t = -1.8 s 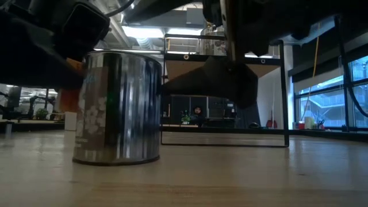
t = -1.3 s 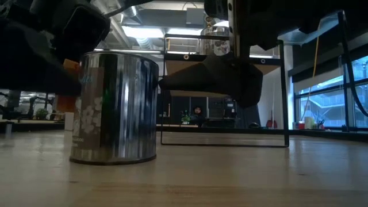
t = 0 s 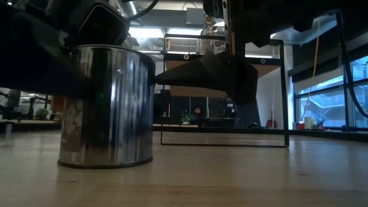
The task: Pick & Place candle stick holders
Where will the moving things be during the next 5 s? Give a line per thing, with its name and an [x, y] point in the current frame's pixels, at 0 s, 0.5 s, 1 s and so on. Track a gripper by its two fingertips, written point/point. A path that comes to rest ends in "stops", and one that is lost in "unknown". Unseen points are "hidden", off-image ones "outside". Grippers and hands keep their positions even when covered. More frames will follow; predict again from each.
silver candle tin with floral label: [107, 106] [109, 105] [108, 98] [106, 69] [129, 37] [154, 40] [171, 44] [174, 49] [178, 52] [181, 54] [179, 55]
robot's left gripper: [159, 114]/[87, 97] [153, 129]/[85, 117] [152, 126]/[93, 111] [137, 95]/[91, 73] [142, 55]/[130, 34] [163, 54]/[164, 41] [173, 58]/[179, 49] [179, 63]/[185, 53] [179, 63]/[185, 53] [181, 69]/[188, 59] [181, 69]/[188, 60]
robot's right gripper: [124, 3]/[157, 80] [123, 8]/[156, 82] [123, 9]/[156, 83] outside/[161, 77] outside/[161, 74] outside outside outside outside outside outside

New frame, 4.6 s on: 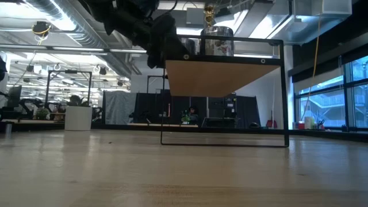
robot's left gripper: [183, 69]/[190, 59] [181, 69]/[188, 59] [182, 69]/[189, 59] [183, 71]/[190, 60] [183, 71]/[190, 60] [185, 70]/[191, 59] [183, 70]/[190, 61] [185, 70]/[190, 61] [180, 74]/[186, 68] [175, 72]/[180, 66] [165, 79]/[168, 71]

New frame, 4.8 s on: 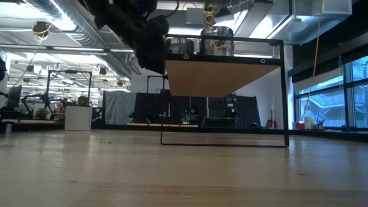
robot's left gripper: [171, 75]/[175, 68] [154, 75]/[155, 67] [152, 68]/[158, 59] [146, 74]/[150, 64] [151, 66]/[152, 65] [158, 59]/[158, 59] [164, 64]/[164, 64] [165, 65]/[165, 65] [165, 64]/[165, 64] [167, 63]/[167, 63] [165, 66]/[165, 66]

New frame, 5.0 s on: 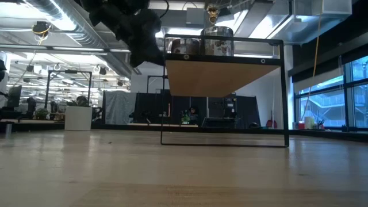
robot's left gripper: [166, 64]/[166, 64] [147, 65]/[147, 65] [111, 62]/[111, 62] [62, 70]/[62, 70] [23, 44]/[22, 44] outside [7, 2]/outside outside outside outside outside

